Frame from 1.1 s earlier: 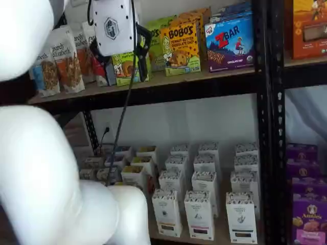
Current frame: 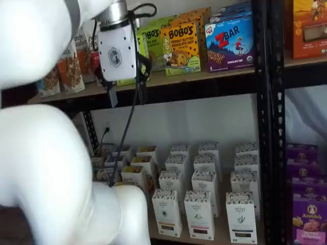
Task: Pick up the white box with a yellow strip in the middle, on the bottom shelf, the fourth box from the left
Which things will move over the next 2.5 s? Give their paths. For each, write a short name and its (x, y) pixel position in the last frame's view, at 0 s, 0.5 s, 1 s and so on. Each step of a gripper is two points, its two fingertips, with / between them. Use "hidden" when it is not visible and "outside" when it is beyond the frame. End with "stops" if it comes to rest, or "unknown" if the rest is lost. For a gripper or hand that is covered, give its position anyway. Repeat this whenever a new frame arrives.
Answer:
gripper: (115, 102)/(143, 99) (119, 123)/(145, 120) (125, 139)/(149, 135) (129, 154)/(151, 151) (138, 162)/(159, 160) (144, 172)/(164, 171)

